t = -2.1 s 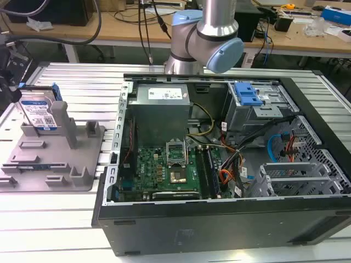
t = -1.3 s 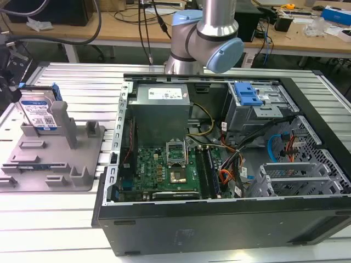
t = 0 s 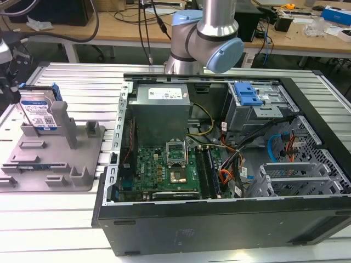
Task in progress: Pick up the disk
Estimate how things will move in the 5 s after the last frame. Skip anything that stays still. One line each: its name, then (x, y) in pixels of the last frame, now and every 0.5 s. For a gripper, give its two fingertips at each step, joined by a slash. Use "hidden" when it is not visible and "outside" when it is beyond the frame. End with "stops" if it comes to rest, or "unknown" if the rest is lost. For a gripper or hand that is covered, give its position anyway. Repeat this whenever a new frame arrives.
gripper: (13, 104)/(19, 100) (12, 102)/(22, 100) (11, 99)/(25, 99) (12, 97)/(27, 97) (13, 95)/(27, 97) (14, 94)/(27, 96) (16, 92)/(26, 96) (17, 91)/(24, 95) (18, 89)/(22, 96) stops

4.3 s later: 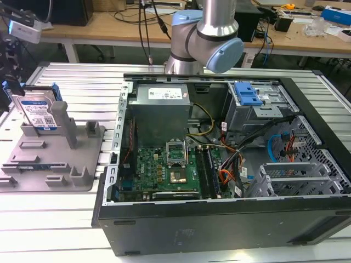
gripper: (18, 88)/(20, 96) (18, 88)/(20, 96) (18, 87)/(19, 95) (19, 85)/(18, 93) (20, 82)/(16, 91) (20, 81)/(15, 90) (19, 80)/(14, 89) (18, 80)/(13, 89) (18, 81)/(13, 90) stops

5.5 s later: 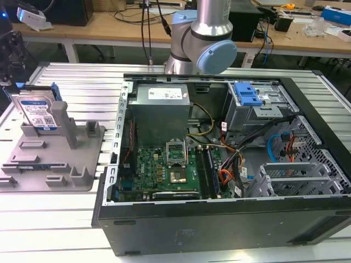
gripper: (17, 84)/(13, 94) (18, 86)/(14, 95) (18, 87)/(15, 96) (19, 88)/(16, 97) (20, 90)/(17, 99) (20, 91)/(17, 100) (21, 92)/(17, 101) (21, 93)/(18, 102) (22, 94)/(19, 103) stops

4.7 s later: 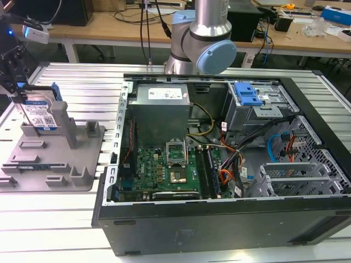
hard disk in blue caddy: (37, 110) (37, 110) (37, 110) (37, 110) (37, 110) (37, 110) (35, 104) (32, 96) (28, 87) (25, 79) (19, 66)
gripper: (22, 95)/(19, 104) (22, 97)/(20, 104) (22, 98)/(20, 103) (22, 99)/(20, 103) (22, 99)/(20, 103) (22, 99)/(20, 103) (20, 93)/(17, 97) (15, 84)/(12, 88) (10, 74)/(7, 79) (5, 65)/(2, 69) outside

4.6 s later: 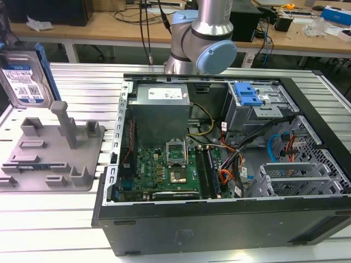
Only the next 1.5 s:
hard disk in blue caddy: (24, 77) (18, 63) (12, 50) (7, 36)

